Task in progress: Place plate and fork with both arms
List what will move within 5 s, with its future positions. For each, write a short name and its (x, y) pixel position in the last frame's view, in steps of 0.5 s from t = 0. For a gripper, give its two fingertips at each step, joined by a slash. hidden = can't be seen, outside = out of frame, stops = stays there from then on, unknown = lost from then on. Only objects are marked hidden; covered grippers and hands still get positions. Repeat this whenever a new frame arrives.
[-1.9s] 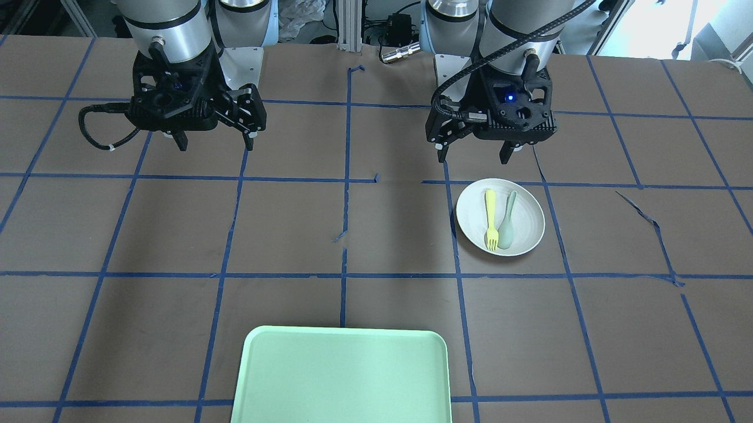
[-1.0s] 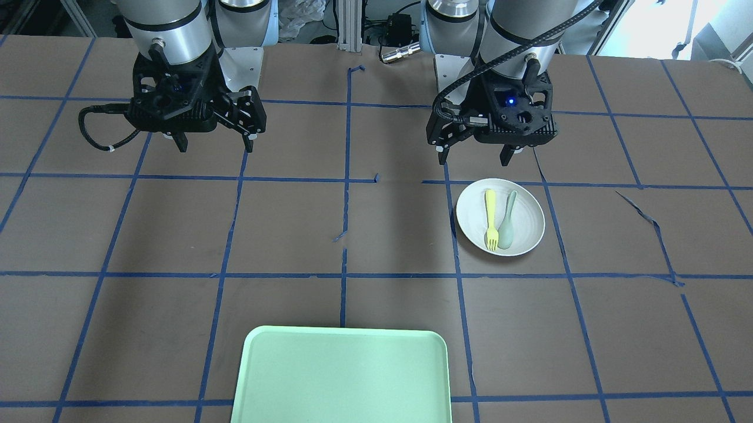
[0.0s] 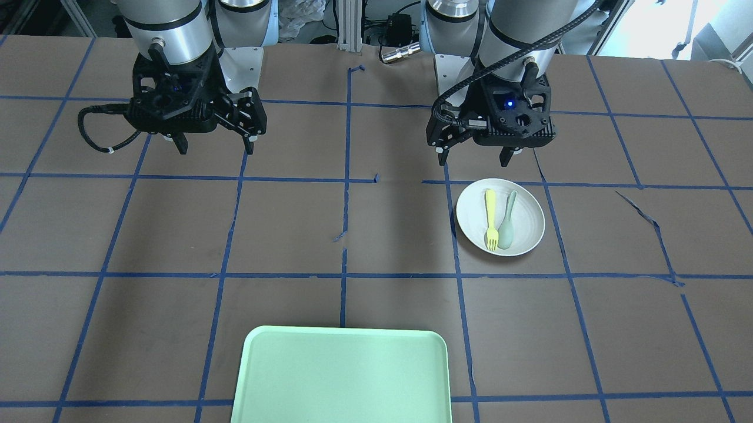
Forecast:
white round plate: (500, 217) (500, 217) (500, 217) (500, 217) (500, 217) (503, 223) (507, 231) (511, 240) (492, 272) (455, 322) (396, 380)
yellow plastic fork: (491, 220) (491, 220) (491, 220) (491, 220) (491, 220) (493, 225) (497, 235) (501, 244) (480, 277) (443, 327) (383, 385)
pale green spoon: (507, 221) (507, 221) (507, 221) (507, 221) (507, 221) (510, 225) (515, 233) (519, 240) (500, 271) (463, 318) (404, 375)
robot's left gripper: (499, 163)/(443, 162) (497, 167)/(442, 166) (538, 181)/(485, 182) (588, 204)/(544, 204) (568, 220)/(532, 217) (552, 222)/(527, 218) (541, 221)/(537, 220) (552, 231)/(549, 231) (550, 257)/(548, 257) (506, 312)/(504, 312) (453, 376)/(451, 376)

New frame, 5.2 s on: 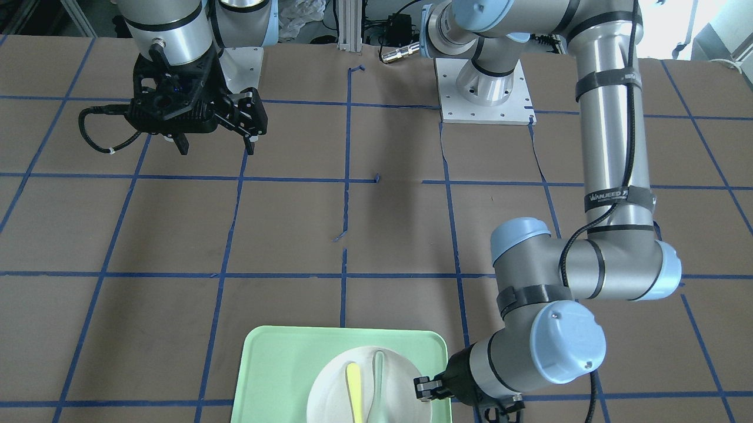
white round plate: (369, 407) (354, 409) (340, 411) stops
yellow plastic fork: (356, 411) (342, 414) (329, 416) (329, 416) (329, 416) (329, 416) (329, 416) (329, 416) (329, 416) hidden hidden
pale green spoon: (378, 401) (363, 404) (349, 407) stops
robot's left gripper: (427, 393)/(425, 393) (394, 403)/(392, 403) (397, 403)/(387, 404) (440, 378)/(394, 381) (497, 292)/(447, 296) (514, 201)/(460, 204) (505, 160)/(449, 161) (502, 162)/(447, 162) (501, 163)/(447, 164) stops
robot's right gripper: (250, 152)/(190, 151) (251, 152)/(190, 152) (250, 152)/(190, 152) (250, 152)/(189, 152) (249, 152)/(189, 152) (249, 152)/(189, 151) (249, 153)/(189, 152) (265, 206)/(207, 207) (298, 314)/(239, 317) (326, 369)/(270, 373) (332, 393)/(282, 395)

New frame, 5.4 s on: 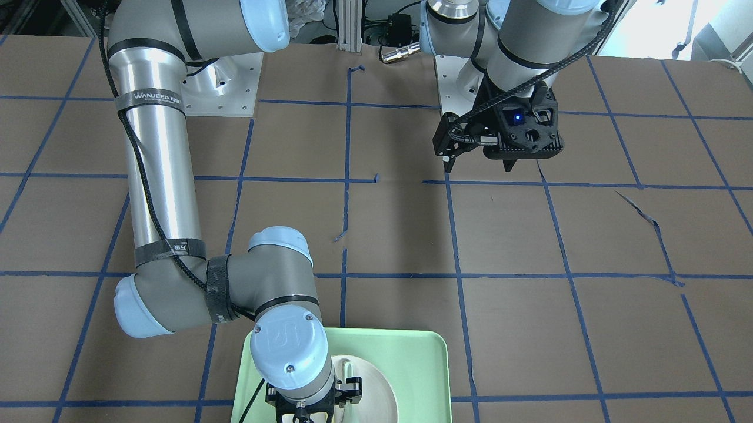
yellow plastic fork: hidden hidden (329, 416) (329, 416) (324, 416) (297, 417) (270, 417) (267, 413) stops
robot's right gripper: (341, 400)/(301, 402) (336, 399)/(316, 401) (338, 396)/(319, 399) (335, 396)/(320, 398) (332, 394)/(321, 396) (324, 399)/(312, 401) (279, 407)/(267, 407) (271, 391)/(260, 391) (276, 364)/(235, 368) (250, 252)/(195, 254) (243, 173)/(185, 174)

